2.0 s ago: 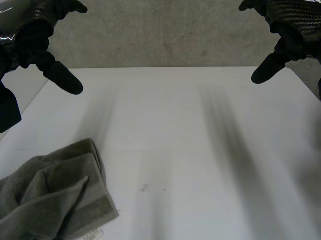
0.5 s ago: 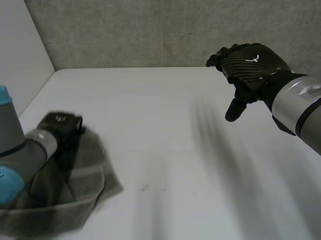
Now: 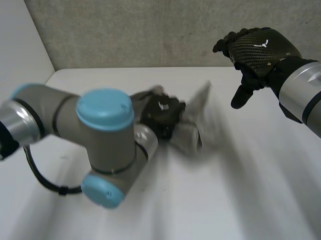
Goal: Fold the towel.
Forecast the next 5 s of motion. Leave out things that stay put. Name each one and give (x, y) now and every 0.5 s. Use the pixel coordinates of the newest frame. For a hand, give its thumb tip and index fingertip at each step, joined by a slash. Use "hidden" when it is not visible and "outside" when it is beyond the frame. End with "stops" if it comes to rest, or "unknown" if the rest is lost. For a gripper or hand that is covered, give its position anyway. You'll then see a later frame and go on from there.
gray towel: (173, 121) (163, 147) (160, 157) (160, 157) (159, 156) (156, 155) (167, 99) (186, 64) (189, 143) (184, 146) (158, 97)
left robot hand: (169, 136)/(184, 106) (129, 153)/(148, 114) (119, 136)/(134, 99) (130, 120)/(138, 98) (124, 111)/(129, 99) (121, 92)/(130, 82) (118, 97)/(126, 89) outside (125, 161)/(133, 151) (123, 156)/(131, 145) (122, 149)/(129, 140)
right robot hand: (235, 106)/(214, 50) (229, 124)/(210, 77) (210, 130)/(199, 90) (200, 135)/(194, 98) (198, 138)/(190, 100) (162, 127)/(154, 91) (167, 79)/(162, 62) (207, 78)/(192, 58) (219, 162)/(199, 126) (217, 133)/(203, 104) (200, 127)/(189, 113)

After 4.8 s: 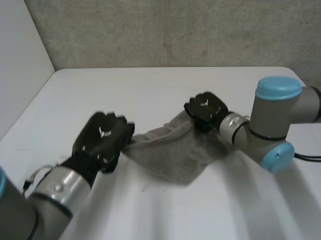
gray towel: (181, 147) (123, 23) (135, 143) (138, 145) (140, 147) (143, 149) (143, 149) (149, 133) (157, 114) (166, 94) (171, 77)
left robot hand: (122, 149)/(129, 140) outside (123, 201)/(138, 179) (107, 201)/(123, 177) (91, 201)/(107, 174) (75, 201)/(91, 172) (79, 206)/(94, 173) (64, 163)/(76, 137) (44, 110)/(53, 92) (24, 56)/(30, 47) (50, 58)/(56, 49)
right robot hand: (200, 127)/(189, 113) outside (215, 152)/(205, 138) (226, 151)/(217, 138) (236, 150)/(230, 139) (247, 149)/(242, 139) (247, 150)/(241, 140) (261, 121)/(255, 110) (279, 84)/(273, 71) (296, 47)/(290, 33) (278, 52)/(270, 36)

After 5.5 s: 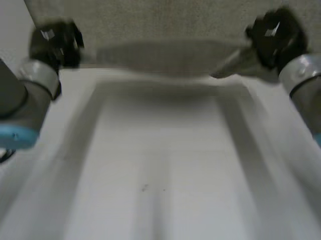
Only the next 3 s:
gray towel: (177, 60) (168, 109) (167, 119) (167, 123) (168, 129) (169, 135) (171, 142)
left robot hand: (77, 60)/(82, 50) (70, 117)/(73, 109) (64, 132)/(67, 125) (66, 135)/(70, 128) (70, 135)/(74, 127) (75, 134)/(80, 125) (81, 133)/(86, 124)
right robot hand: (260, 58)/(250, 39) (250, 134)/(241, 117) (254, 148)/(247, 130) (254, 147)/(246, 125) (255, 143)/(247, 120) (259, 132)/(250, 114) (263, 121)/(254, 107)

